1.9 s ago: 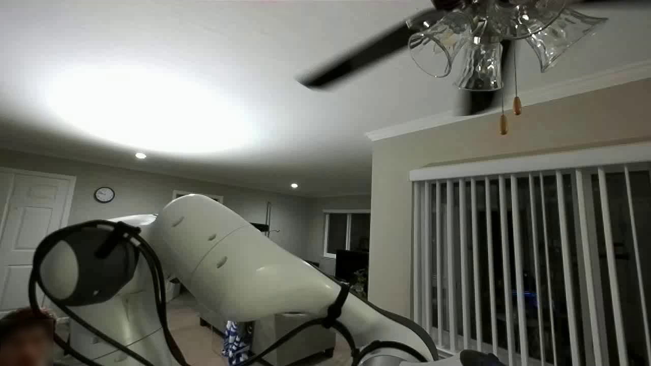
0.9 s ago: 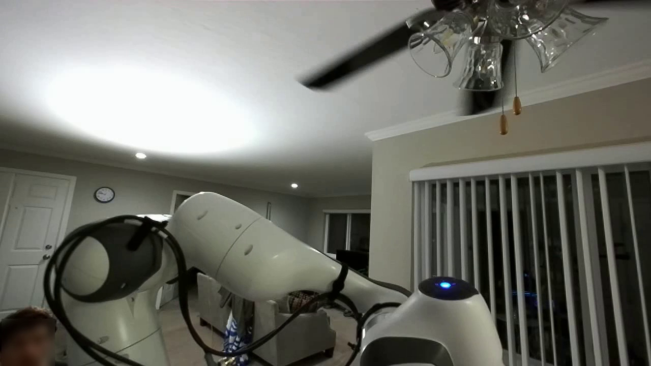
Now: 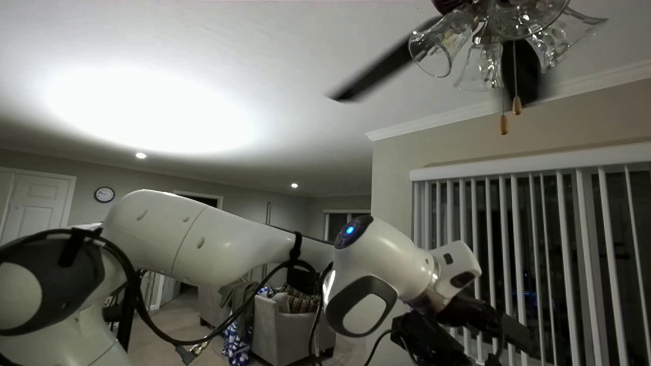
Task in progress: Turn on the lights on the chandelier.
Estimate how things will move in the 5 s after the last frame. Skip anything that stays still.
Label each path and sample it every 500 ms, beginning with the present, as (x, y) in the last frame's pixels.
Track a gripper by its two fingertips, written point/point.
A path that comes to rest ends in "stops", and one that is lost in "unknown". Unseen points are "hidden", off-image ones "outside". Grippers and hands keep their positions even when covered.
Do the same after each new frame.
gripper: (526, 348)/(480, 331) (485, 240)/(451, 241) (484, 232)/(450, 234) (473, 186)/(444, 198) (476, 132)/(454, 156) (492, 113)/(472, 140) (498, 119)/(485, 138) (501, 122)/(497, 128) (506, 129)/(505, 131) (523, 142)/(521, 144) (520, 141)/(509, 154)

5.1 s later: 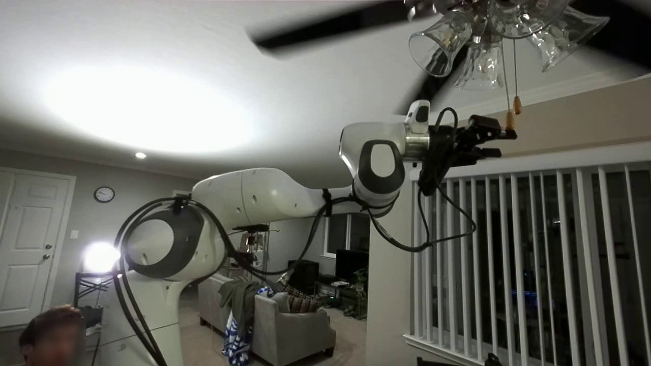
gripper: (514, 136)/(500, 152) (495, 112)/(475, 139) (493, 114)/(475, 141) (501, 108)/(485, 136) (511, 110)/(494, 138) (510, 110)/(493, 138) (507, 115)/(488, 141) (513, 109)/(495, 136) (510, 119)/(501, 132) (510, 122)/(506, 128) (527, 125)/(523, 130)

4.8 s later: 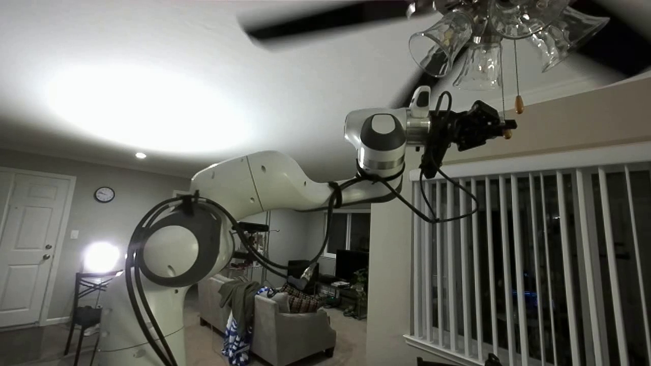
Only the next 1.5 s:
wooden pull-chain knob: (507, 129) (522, 127) (515, 125) (506, 122)
gripper: (516, 126)/(512, 131) (533, 121)/(529, 127) (524, 114)/(520, 120) (519, 106)/(508, 123)

